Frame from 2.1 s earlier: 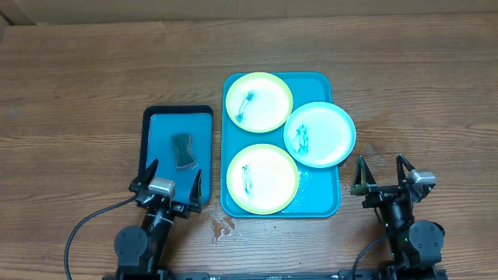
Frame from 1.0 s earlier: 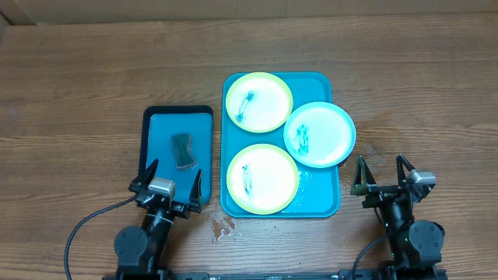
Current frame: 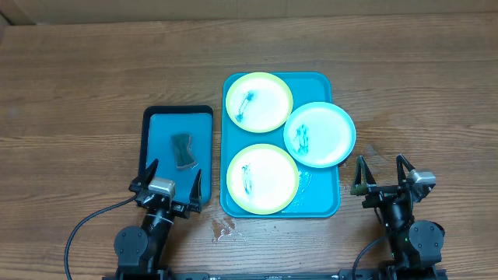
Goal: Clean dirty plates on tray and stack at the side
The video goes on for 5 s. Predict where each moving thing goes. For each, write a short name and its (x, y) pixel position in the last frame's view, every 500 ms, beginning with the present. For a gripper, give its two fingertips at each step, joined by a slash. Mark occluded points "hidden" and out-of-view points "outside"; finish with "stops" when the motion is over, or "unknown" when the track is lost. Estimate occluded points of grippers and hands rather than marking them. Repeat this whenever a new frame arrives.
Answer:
dark green sponge: (184, 151) (184, 151) (184, 151) (184, 151) (184, 151) (184, 153) (184, 158) (193, 154) (205, 148) (217, 145) (229, 154)
robot's left gripper: (158, 161)/(199, 170) (159, 157)/(199, 167) (158, 156)/(200, 172) (170, 148)/(208, 150) (172, 166)/(204, 160) (173, 157)/(196, 150) (183, 155)/(184, 155) (179, 146)/(179, 146) (177, 133)/(177, 133) (231, 147)/(231, 147) (251, 165)/(251, 165)
robot's right gripper: (359, 157)/(398, 155) (345, 163)/(382, 152) (352, 167)/(391, 148) (334, 157)/(369, 161) (311, 162)/(343, 168) (288, 179)/(324, 179) (296, 182)/(313, 182) (297, 176)/(312, 177) (295, 177)/(299, 177) stops

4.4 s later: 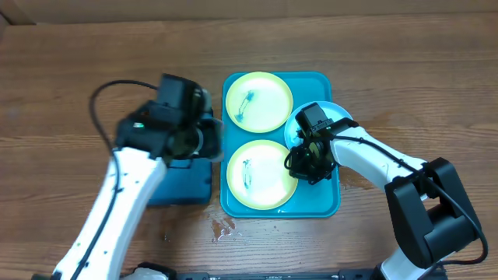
dark green sponge: (215, 143) (226, 152) (238, 161) (251, 165) (262, 167) (262, 166) (262, 165) (249, 166) (242, 156) (260, 156) (279, 166)
yellow plate: (262, 174) (262, 174) (262, 174) (262, 173) (261, 172) (261, 171) (261, 169) (261, 163) stops
robot's left gripper: (215, 143)/(216, 143) (257, 162)/(257, 162) (235, 166)/(235, 166) (253, 162)/(253, 162) (253, 175)/(253, 175) (237, 155)/(238, 155) (261, 169)/(261, 169) (242, 164)/(242, 164) (231, 157)/(232, 157) (249, 155)/(249, 155) (282, 169)/(282, 169)

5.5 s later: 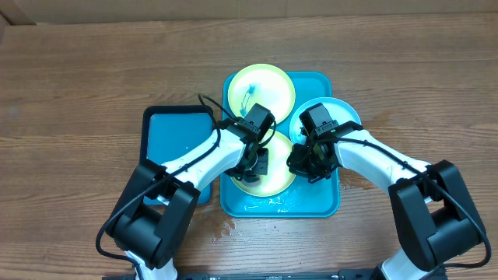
dark green sponge: (251, 170) hidden (254, 155) (231, 162) (198, 157) (184, 166) (183, 163) hidden hidden hidden hidden
yellow plate: (262, 163) (261, 163) (262, 163) (263, 163) (262, 163) (268, 171) (250, 142) (191, 143) (169, 151) (176, 145) (179, 141)
robot's left gripper: (249, 171)/(249, 171) (234, 150)/(234, 150) (277, 155)/(277, 155) (231, 164)/(231, 164) (189, 154)/(190, 154) (174, 161)/(183, 159) (133, 146)/(162, 135) (114, 150)/(160, 133) (116, 157)/(162, 140) (118, 154)/(164, 137) (119, 150)/(164, 132)
robot's right gripper: (297, 173)/(297, 173) (297, 173)/(297, 173) (298, 174)/(298, 174) (298, 174)/(298, 174) (298, 174)/(298, 174) (303, 180)/(303, 180) (288, 140)/(288, 140) (215, 131)/(215, 130) (210, 139)/(211, 139) (215, 139)/(215, 139) (218, 136)/(218, 136)

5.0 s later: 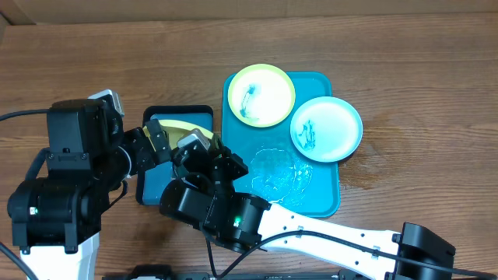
yellow plate: (179, 141) (184, 130) (188, 119) (192, 107) (333, 71) (421, 117) (397, 138) (388, 141) (388, 144) (387, 154) (388, 152)
light blue plate: (326, 129) (326, 129) (326, 129) (326, 129) (326, 129) (326, 129) (325, 129) (324, 129) (323, 132) (311, 149) (278, 168)
robot's left gripper: (119, 150)/(164, 132) (68, 154)/(119, 127) (64, 156)/(115, 128) (65, 163)/(116, 134) (77, 158)/(127, 132) (87, 156)/(136, 131) (89, 156)/(137, 132) (101, 156)/(149, 135) (115, 153)/(163, 139) (118, 156)/(166, 142) (127, 157)/(170, 143)
robot's right gripper: (218, 136)/(218, 136) (224, 130)/(224, 130) (226, 128)/(226, 128) (218, 128)/(219, 128) (373, 80)/(373, 80) (465, 153)/(465, 153) (411, 158)/(419, 166) (369, 127)/(383, 134) (354, 143)/(355, 143) (349, 157)/(349, 157) (313, 170)/(320, 172)

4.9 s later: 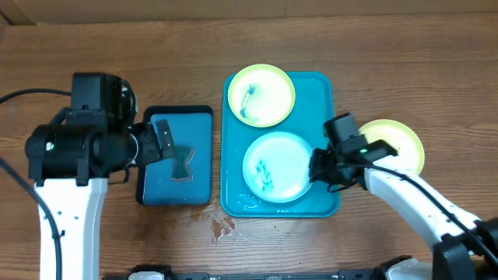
dark green sponge: (183, 163) (183, 163) (179, 169) (171, 151) (176, 140) (183, 135) (195, 123) (252, 144) (266, 163) (274, 163) (284, 159)
robot's left gripper: (125, 157)/(170, 142) (152, 165)/(184, 155) (181, 167)/(182, 167) (169, 148)/(170, 148) (188, 159)/(188, 159) (187, 158)/(187, 158) (191, 116)/(191, 116) (255, 138)/(255, 138) (263, 163)/(263, 163) (242, 159)/(242, 159) (288, 154)/(289, 154)
robot's right gripper: (313, 171)/(317, 172) (321, 153)/(332, 156) (325, 162)/(337, 164) (332, 158)/(344, 161) (328, 169)/(338, 171) (319, 169)/(332, 171) (312, 169)/(317, 169) (310, 168)/(310, 168) stops

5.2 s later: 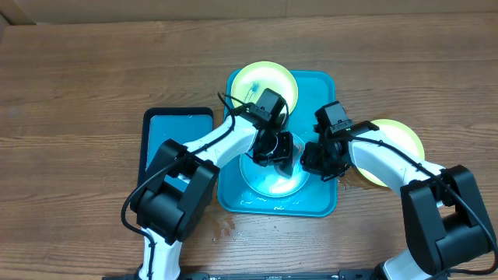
dark green sponge: (288, 158) (263, 171) (250, 162) (273, 154) (279, 163) (266, 169) (246, 164) (225, 163) (204, 162) (187, 161) (187, 160)
light blue plate: (275, 163) (274, 163) (270, 160) (271, 160) (271, 161) (271, 161) (270, 160) (271, 160) (272, 161) (264, 156) (217, 134)
robot's left gripper: (290, 163)/(290, 162) (255, 169)/(255, 169) (238, 156)/(238, 156) (272, 143)/(273, 143) (283, 162)/(283, 162) (268, 183)/(268, 183) (237, 162)/(237, 162) (227, 126)/(227, 126) (172, 137)/(172, 137) (168, 163)/(193, 155) (93, 160)/(136, 133)
robot's right gripper: (309, 170)/(310, 170) (309, 170)/(309, 170) (305, 169)/(305, 170) (306, 170)/(307, 170) (306, 170)/(307, 170) (307, 170)/(307, 170) (305, 170)/(305, 170) (305, 171)/(305, 171) (308, 169)/(308, 169) (308, 169)/(309, 169) (280, 122)/(281, 122)

